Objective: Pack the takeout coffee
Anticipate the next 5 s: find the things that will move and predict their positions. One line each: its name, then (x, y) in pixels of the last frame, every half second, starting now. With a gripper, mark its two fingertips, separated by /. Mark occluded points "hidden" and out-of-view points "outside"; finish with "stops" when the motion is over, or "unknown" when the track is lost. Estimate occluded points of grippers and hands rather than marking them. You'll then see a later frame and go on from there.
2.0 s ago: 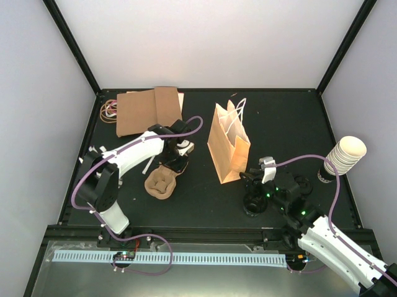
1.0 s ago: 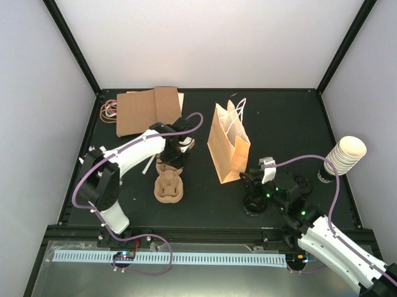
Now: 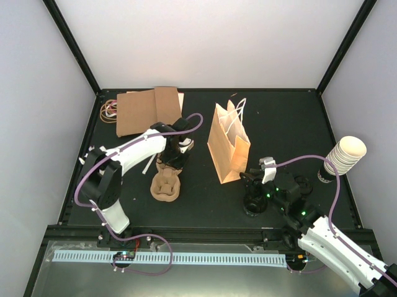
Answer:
brown pulp cup carrier: (168, 177) (171, 178) (174, 180) (176, 182) (177, 184) (178, 185) (178, 186) (179, 186) (179, 186) (178, 183) (176, 175)
brown pulp cup carrier: (168, 178) (171, 180) (174, 181) (176, 183) (177, 185) (178, 187) stops
robot's left gripper: (179, 167)/(180, 168) (182, 167)/(183, 167) (184, 168)/(185, 168) (185, 170)/(186, 170) (186, 172)/(186, 172) (186, 174)/(186, 174) (186, 174)/(187, 175) (186, 175)/(187, 175) (187, 175)/(187, 175) (186, 174)/(187, 174) (184, 170)/(185, 171)
robot's right gripper: (240, 174)/(250, 170) (239, 174)/(249, 171) (226, 180)/(234, 175) (210, 191)/(218, 185) (200, 194)/(207, 189) (192, 197)/(201, 193) (189, 186)/(199, 183) (188, 182)/(196, 181) (186, 179)/(193, 178) stops

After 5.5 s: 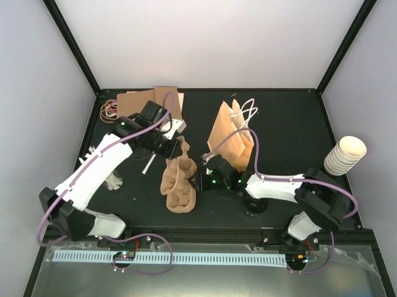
brown pulp cup carrier: (174, 166) (166, 163) (164, 163) (173, 172) (186, 180) (199, 185) (208, 187) (211, 188) stops
brown pulp cup carrier: (182, 186) (174, 192) (167, 193) (167, 194) (167, 194) (167, 194) (167, 194) (167, 194) (167, 194) (167, 194) (163, 193)
robot's left gripper: (180, 153)/(181, 154) (173, 151)/(173, 151) (170, 150)/(171, 151) (176, 159)/(176, 159) (191, 167)/(192, 167) (202, 171)/(203, 171) (213, 175)/(214, 176) (208, 174)/(222, 177) (194, 165)/(216, 170) (177, 178)/(188, 181) (189, 199)/(189, 200)
robot's right gripper: (189, 180)/(198, 179) (183, 191)/(192, 189) (174, 188)/(187, 184) (188, 178)/(207, 168) (203, 178)/(220, 158) (215, 182)/(233, 162) (225, 182)/(243, 164) (227, 182)/(245, 165) (227, 181)/(246, 164) (227, 184)/(246, 168) (228, 183)/(247, 168)

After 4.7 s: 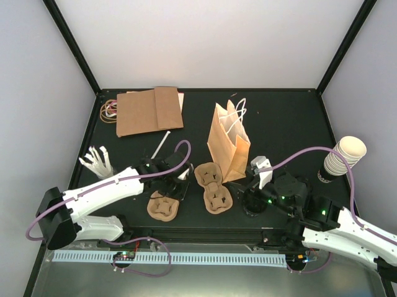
brown pulp cup carrier: (167, 194) (160, 191) (154, 189) stops
robot's left gripper: (186, 195)/(186, 195) (184, 198)/(184, 198) (171, 184)/(171, 184) (174, 174)/(178, 174) (170, 178)/(190, 179) (181, 176)/(199, 178) (189, 170)/(206, 172) (194, 169)/(209, 172) (199, 165)/(210, 167) (198, 160)/(208, 165) (203, 163)/(210, 168)
robot's right gripper: (227, 183)/(246, 168) (228, 183)/(247, 168) (227, 183)/(247, 168) (224, 187)/(243, 174) (219, 190)/(239, 179) (218, 191)/(240, 182) (216, 195)/(238, 187) (216, 198)/(238, 191) (216, 199)/(237, 192) (216, 197)/(238, 189) (217, 193)/(239, 185)

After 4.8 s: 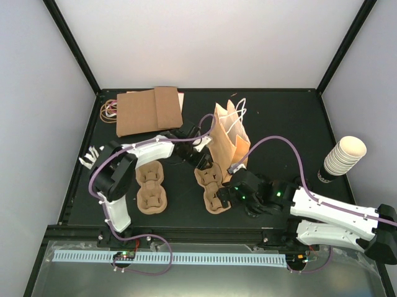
brown pulp cup carrier: (213, 188) (213, 188) (209, 190) (200, 191) (198, 191) (199, 191) (201, 191) (201, 191) (200, 191) (200, 191) (200, 188)
robot's left gripper: (201, 161)/(211, 167) (203, 168)/(207, 170) (188, 179)/(190, 180) (175, 183)/(177, 183) (174, 187)/(176, 186) (174, 188)/(176, 188) (175, 190)/(182, 188) (169, 180)/(183, 177) (157, 164)/(173, 162) stops
robot's right gripper: (217, 194)/(238, 186) (217, 193)/(239, 185) (215, 193)/(237, 185) (199, 185)/(222, 180) (198, 179)/(222, 172) (186, 179)/(209, 170) (182, 187)/(205, 179) (189, 190)/(211, 186) (192, 193)/(210, 190) (193, 194)/(210, 192) (196, 193)/(208, 191)

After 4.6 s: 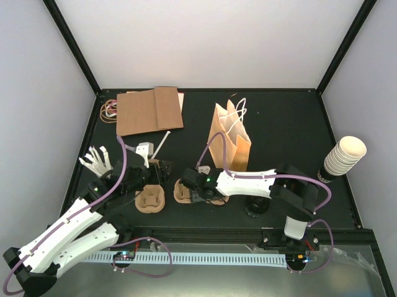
brown pulp cup carrier: (200, 191) (200, 186) (199, 178) (193, 160) (198, 151) (202, 169) (203, 186) stops
robot's left gripper: (156, 164)/(173, 164) (157, 165)/(173, 164) (151, 157)/(167, 157) (135, 150)/(153, 151) (136, 150)/(153, 151) (140, 151)/(157, 152) (156, 153)/(172, 156) (145, 155)/(165, 156) (140, 159)/(162, 161) stops
robot's right gripper: (194, 195)/(210, 193) (195, 191)/(207, 189) (192, 182)/(204, 178) (185, 165)/(197, 157) (191, 158)/(201, 146) (197, 151)/(208, 137) (197, 180)/(209, 161) (196, 194)/(207, 176) (195, 197)/(206, 177) (196, 198)/(205, 181) (198, 196)/(207, 180)

